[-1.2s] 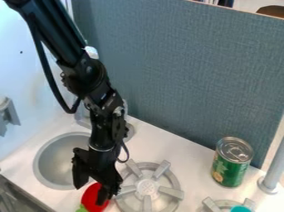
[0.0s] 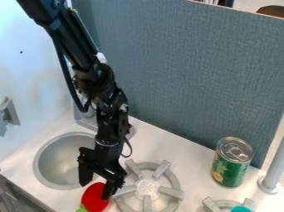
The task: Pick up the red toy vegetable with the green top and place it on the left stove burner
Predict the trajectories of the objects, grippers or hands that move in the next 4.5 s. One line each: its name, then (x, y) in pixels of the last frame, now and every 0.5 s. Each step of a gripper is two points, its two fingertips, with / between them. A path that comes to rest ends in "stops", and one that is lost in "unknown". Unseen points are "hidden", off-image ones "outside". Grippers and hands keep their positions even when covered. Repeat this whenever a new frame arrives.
red toy vegetable with green top: (94, 200) (93, 201) (90, 190) (112, 158) (134, 161) (144, 171) (150, 181) (147, 183) stops
black robot gripper: (83, 185)/(105, 199) (85, 193)/(102, 204) (82, 181)/(95, 190) (104, 151)/(117, 159) (127, 154)/(139, 161) (138, 164)/(150, 171) (143, 174)/(156, 182) (129, 172)/(152, 186) (155, 163)/(180, 181) (200, 173)/(231, 196)

